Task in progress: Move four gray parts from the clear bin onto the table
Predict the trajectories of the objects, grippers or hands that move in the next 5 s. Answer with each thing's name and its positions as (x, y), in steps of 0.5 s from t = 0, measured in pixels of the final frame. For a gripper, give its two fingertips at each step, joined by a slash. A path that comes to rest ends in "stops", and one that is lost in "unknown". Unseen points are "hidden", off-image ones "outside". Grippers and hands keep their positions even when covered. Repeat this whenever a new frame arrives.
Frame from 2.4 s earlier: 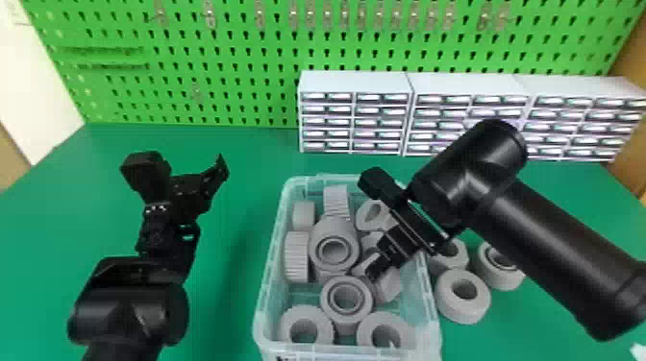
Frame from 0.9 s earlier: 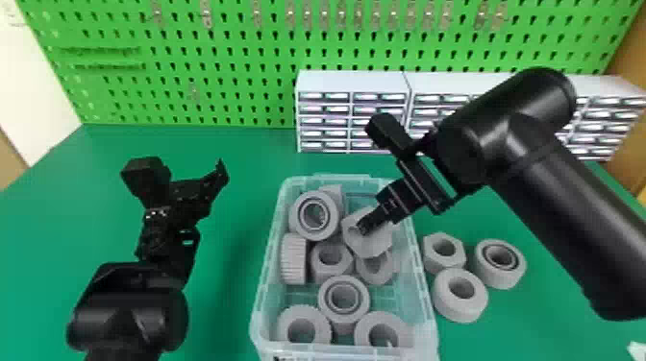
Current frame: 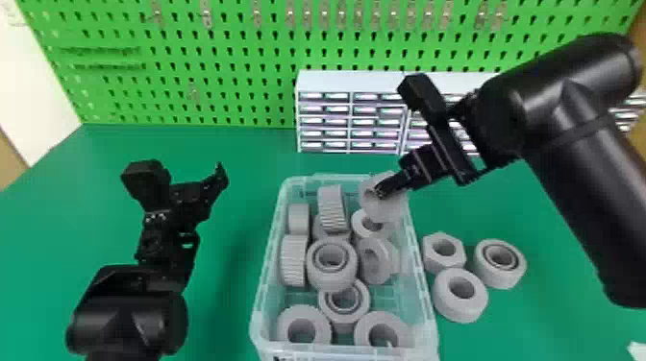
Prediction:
gray hex nut: (384, 198) (404, 175) (440, 180) (474, 188) (492, 204) (498, 214) (513, 223) (536, 241) (550, 263) (562, 284) (563, 293)
gray bearing: (331, 264) (330, 279) stops
robot's right gripper: (379, 192)/(397, 185) (400, 170)/(419, 165) (436, 167)/(455, 164) (472, 182)/(493, 181) (490, 202)/(510, 204) (496, 207)/(515, 211) (511, 212)/(530, 218) (533, 232)/(552, 240) (569, 249)/(590, 260) (566, 274)/(584, 287) (589, 299)/(610, 312)

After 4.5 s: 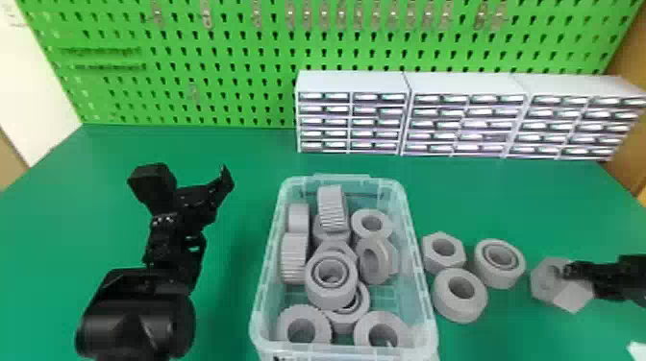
gray hex nut: (562, 284) (563, 293) (565, 302) (572, 311) (561, 313) (545, 313) (533, 314) stops
robot's right gripper: (566, 274)/(584, 287) (589, 299)/(610, 312) (566, 294)/(586, 306) (570, 298)/(600, 316) (565, 285)/(606, 307) (544, 249)/(585, 264) (522, 197)/(561, 205) (522, 162)/(564, 164) (510, 140)/(555, 136) (517, 143)/(564, 141) (530, 154)/(575, 151)

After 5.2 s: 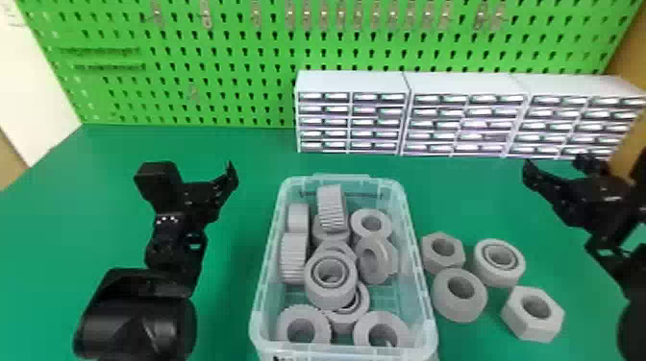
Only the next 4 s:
robot's left gripper: (182, 166)/(232, 163) (183, 160)/(234, 158) (185, 158)/(236, 157) (183, 157)/(234, 156) (184, 157)/(235, 156) (184, 156)/(235, 154) (188, 154)/(239, 152) stops
robot's right gripper: (531, 157)/(577, 153) (538, 157)/(586, 155) (549, 163)/(597, 168) (545, 162)/(593, 167) (539, 159)/(586, 164) (539, 159)/(586, 164) (543, 158)/(592, 163) stops

